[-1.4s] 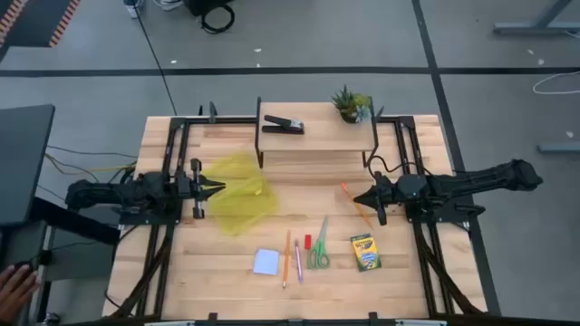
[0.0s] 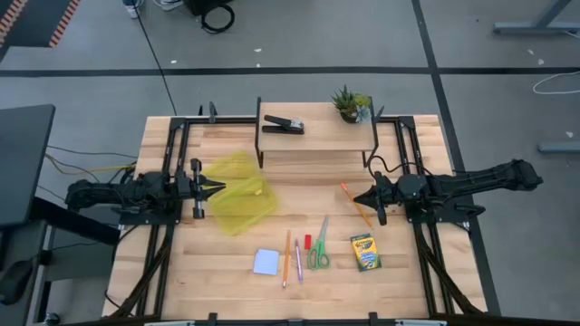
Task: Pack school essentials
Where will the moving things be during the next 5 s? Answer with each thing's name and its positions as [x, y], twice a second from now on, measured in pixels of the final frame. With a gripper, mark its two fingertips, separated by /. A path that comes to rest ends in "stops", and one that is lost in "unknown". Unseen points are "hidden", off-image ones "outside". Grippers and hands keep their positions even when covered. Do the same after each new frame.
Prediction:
robot's left gripper: [226, 184]/[226, 187] [226, 184]/[226, 186] [226, 184]/[226, 186] [224, 182]/[224, 184] [219, 177]/[219, 179] [215, 172]/[214, 173] [217, 168]/[216, 169] stops
robot's right gripper: [354, 200]/[354, 199] [354, 200]/[354, 199] [354, 200]/[354, 199] [354, 200]/[354, 199] [353, 199]/[353, 199] [352, 185]/[352, 184] [352, 198]/[352, 198] [344, 212]/[345, 212] [355, 242]/[356, 240] [366, 262]/[369, 247] [357, 255]/[368, 236]

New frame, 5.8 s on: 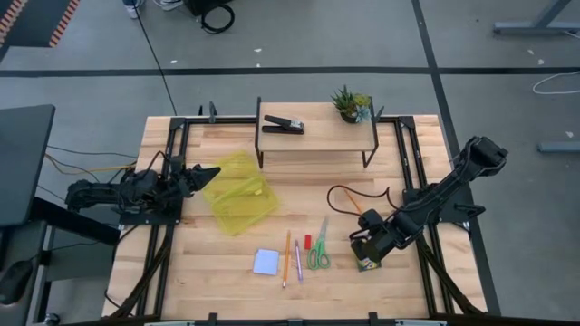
robot's right gripper: [357, 250]/[376, 240] [356, 263]/[375, 254] [356, 259]/[374, 250] [354, 260]/[373, 250] [357, 256]/[376, 245] [356, 257]/[376, 247] [357, 255]/[378, 247] [356, 254]/[377, 246] [355, 254]/[377, 247] [356, 257]/[377, 250] [360, 260]/[381, 252]

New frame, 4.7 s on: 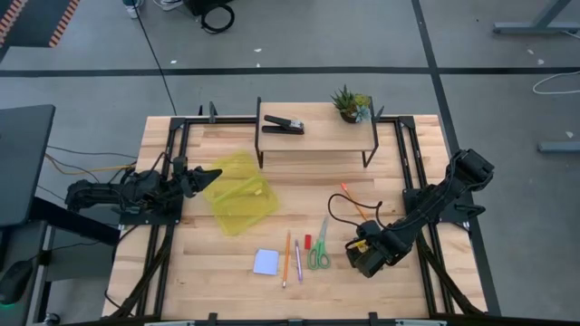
robot's right gripper: [358, 258]/[379, 250] [359, 259]/[381, 251] [360, 260]/[382, 253] [362, 257]/[384, 250] [360, 259]/[381, 252] [358, 261]/[379, 252] [357, 259]/[377, 252] [355, 259]/[374, 250] [355, 257]/[375, 248] [357, 262]/[377, 252] [360, 272]/[379, 261]

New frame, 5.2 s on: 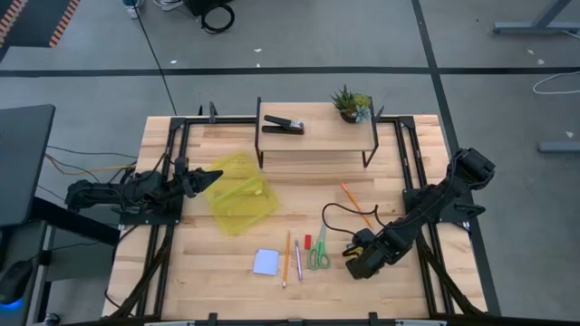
robot's right gripper: [357, 273]/[377, 263] [356, 270]/[376, 261] [355, 266]/[376, 256] [353, 265]/[374, 257] [352, 264]/[373, 256] [352, 262]/[373, 254] [350, 261]/[371, 253] [350, 260]/[370, 251] [351, 259]/[371, 250] stops

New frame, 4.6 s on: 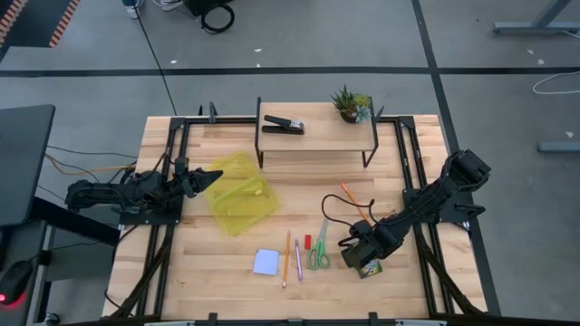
yellow and green crayon box: [366, 259] [364, 258] [363, 257] [349, 250] [333, 243] [317, 230] [299, 215] [280, 201] [260, 187] [255, 185] [252, 185]
robot's left gripper: [223, 172]/[222, 173] [223, 172]/[222, 173] [223, 172]/[222, 173] [223, 172]/[222, 173] [223, 172]/[222, 173] [223, 172]/[222, 173] [220, 169]/[219, 170] [207, 156]/[206, 159] [186, 134]/[187, 137] [171, 126]/[171, 127] [172, 127]/[172, 128]
robot's right gripper: [353, 260]/[373, 251] [353, 255]/[370, 248] [349, 255]/[366, 246] [344, 256]/[360, 247] [323, 245]/[337, 234] [304, 226]/[317, 215] [289, 221]/[301, 209] [261, 214]/[268, 196] [254, 194]/[259, 175] [250, 194]/[254, 174] [245, 197]/[245, 177]

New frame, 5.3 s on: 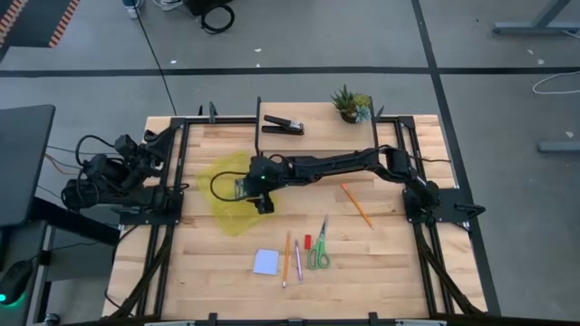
yellow and green crayon box: [253, 187] [258, 200] [260, 203] stops
robot's left gripper: [173, 127]/[173, 128] [174, 128]/[174, 129] [174, 128]/[174, 129] [175, 128]/[175, 129] [175, 129]/[175, 129] [177, 129]/[177, 130] [202, 147]/[202, 148] [208, 154]/[208, 155] stops
robot's right gripper: [248, 201]/[245, 181] [259, 212]/[250, 194] [262, 214]/[252, 197] [264, 215]/[254, 197] [264, 217]/[254, 197] [261, 209]/[253, 187] [276, 206]/[278, 185] [301, 209]/[309, 189] [322, 216]/[331, 197] [354, 213]/[369, 200] [356, 214]/[369, 205]

